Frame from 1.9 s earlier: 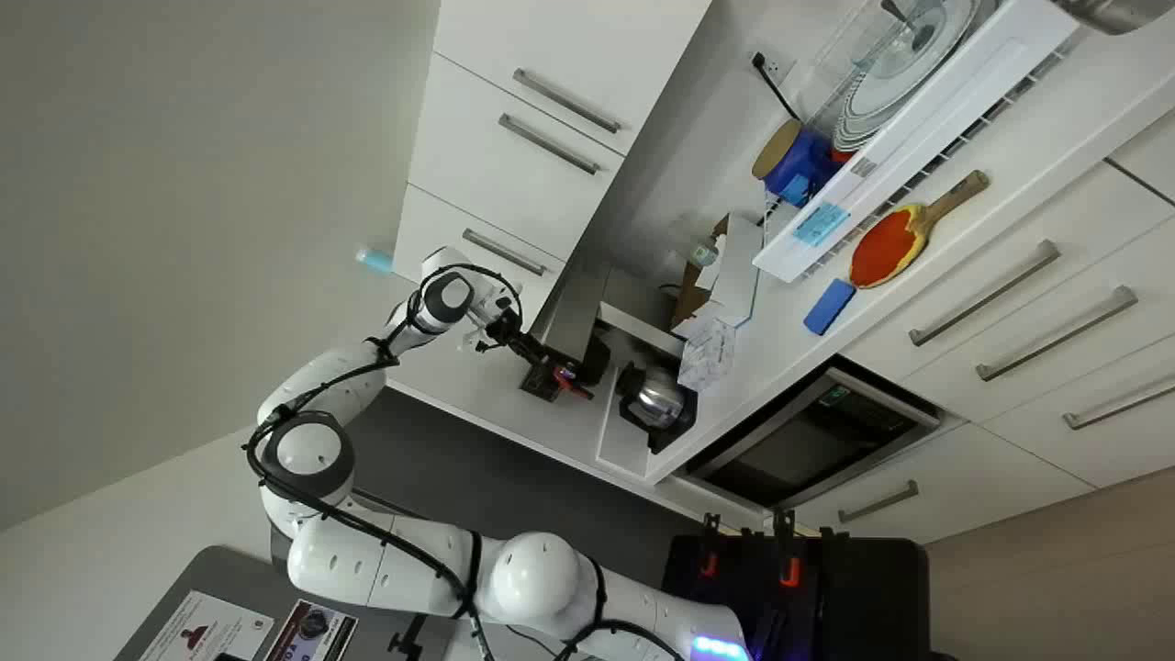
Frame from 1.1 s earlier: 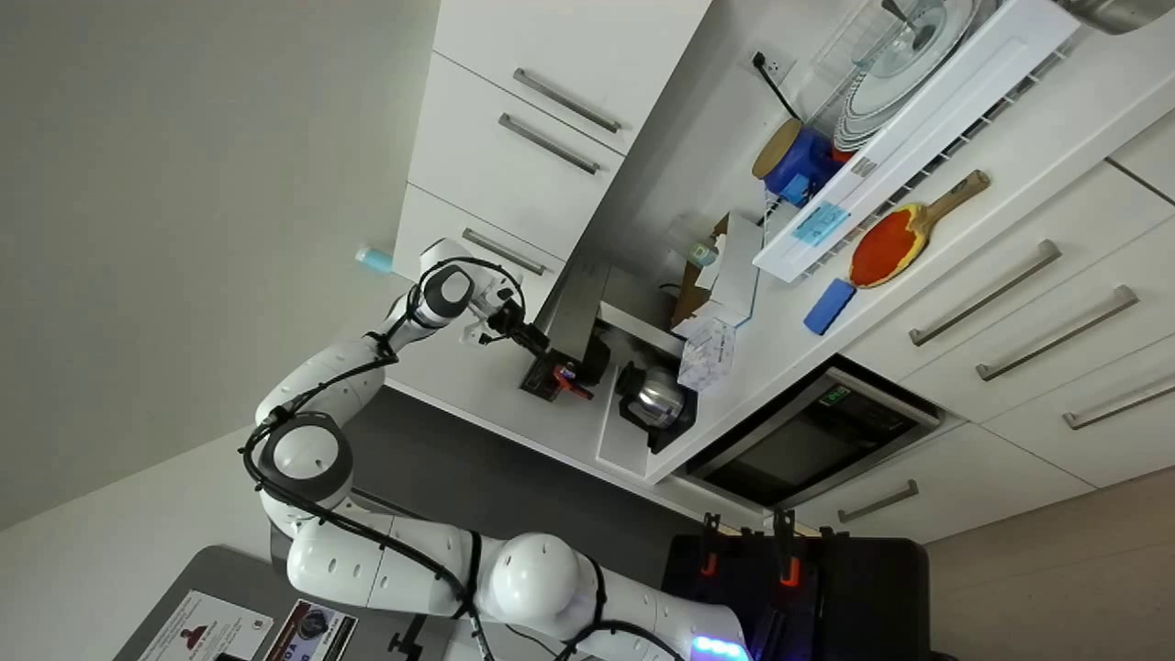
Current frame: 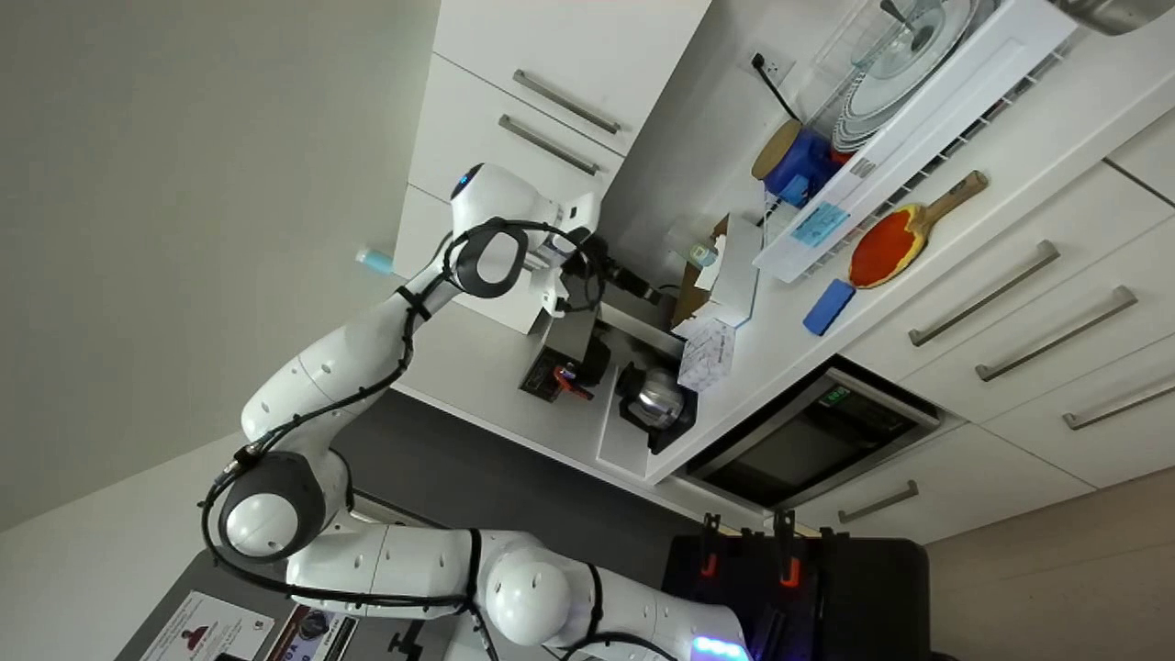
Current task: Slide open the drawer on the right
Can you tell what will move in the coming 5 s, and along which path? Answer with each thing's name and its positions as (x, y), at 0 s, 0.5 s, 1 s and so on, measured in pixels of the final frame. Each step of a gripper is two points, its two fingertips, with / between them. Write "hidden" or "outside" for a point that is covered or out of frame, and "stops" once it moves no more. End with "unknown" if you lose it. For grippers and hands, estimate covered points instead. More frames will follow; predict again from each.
gripper: (660, 298)/(636, 285) (684, 311)/(661, 294) (710, 306)/(683, 284) (800, 289)/(754, 264) (832, 289)/(782, 264) (830, 275)/(778, 251) (883, 294)/(829, 265) (941, 323)/(887, 288) (941, 321)/(887, 286) (962, 350)/(913, 309) (1004, 346)/(958, 304)

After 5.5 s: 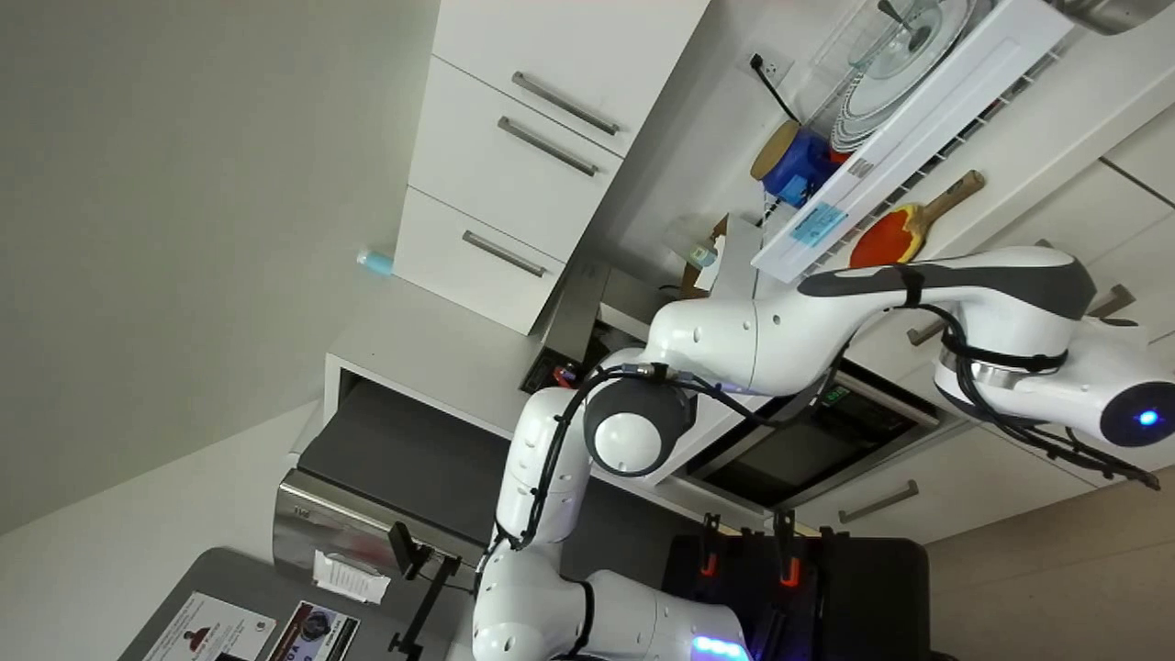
white drawer with metal handle: (993, 281) (993, 281) (993, 281) (994, 282) (1001, 288) (1016, 312) (1028, 335) (1035, 348) stops
gripper: (1005, 323)/(963, 286) (1011, 314)/(971, 279) (995, 298)/(976, 282) (991, 292)/(983, 286) (999, 306)/(993, 300) (1026, 348)/(1021, 341) (1059, 397)/(1054, 390) (1102, 432)/(1091, 415) (1122, 450)/(1089, 404) (1016, 463)/(977, 405) (958, 421)/(913, 356)

